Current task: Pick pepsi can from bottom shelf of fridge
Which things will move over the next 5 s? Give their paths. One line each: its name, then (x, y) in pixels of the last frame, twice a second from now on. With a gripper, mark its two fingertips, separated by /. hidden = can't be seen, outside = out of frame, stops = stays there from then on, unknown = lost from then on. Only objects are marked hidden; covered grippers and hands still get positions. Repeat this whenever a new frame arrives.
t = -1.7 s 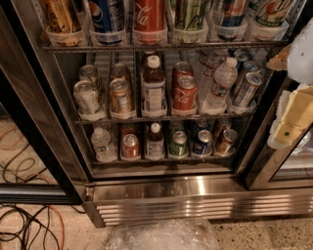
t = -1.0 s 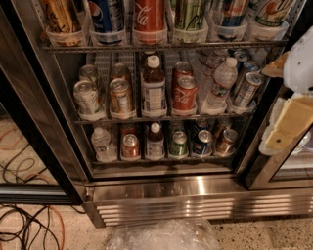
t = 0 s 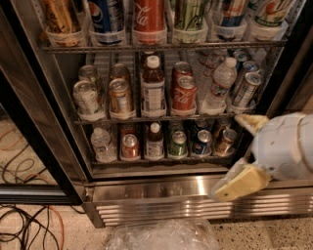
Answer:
robot gripper: (211, 196)/(235, 118) (198, 190)/(231, 117) (191, 189)/(229, 120) (188, 188)/(230, 125) (184, 184)/(234, 132) (185, 185)/(235, 140) (185, 186)/(236, 147) (183, 186)/(234, 148) (179, 186)/(230, 149) (176, 186)/(228, 152) (178, 183)/(231, 155)

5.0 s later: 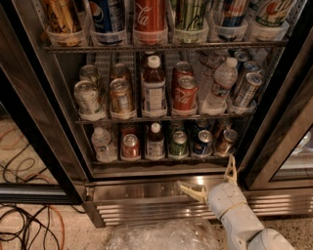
robot gripper: (178, 183)/(231, 155) (178, 184)/(231, 159) (178, 182)/(230, 161) (177, 177)/(228, 161) (177, 172)/(226, 160) (177, 168)/(225, 159) (180, 164)/(222, 158) (186, 161)/(214, 156) (195, 158)/(205, 157) (191, 159)/(209, 156) (189, 158)/(211, 155)

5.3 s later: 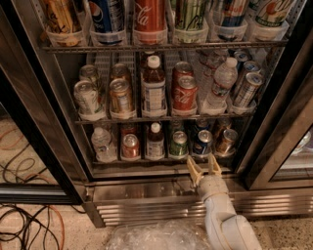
robot gripper: (188, 157)/(211, 154) (190, 153)/(214, 151) (192, 149)/(217, 147) (191, 146)/(216, 145) (191, 143)/(216, 143) (191, 140)/(216, 140) (191, 136)/(217, 138) (193, 136)/(216, 137) (192, 136)/(215, 137) stops

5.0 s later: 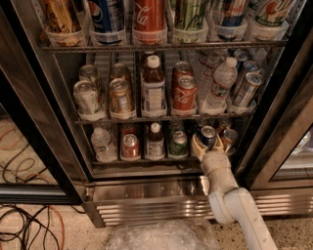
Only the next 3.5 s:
blue Pepsi can: (206, 138) (207, 141) (206, 145) (202, 151) (200, 154) (196, 156) (189, 159) (184, 168)
robot gripper: (194, 135)/(217, 135) (194, 140)/(217, 138) (192, 146)/(217, 142) (188, 156)/(212, 146) (185, 160)/(210, 149) (181, 164)/(207, 151) (175, 166)/(200, 151) (168, 176)/(191, 156)

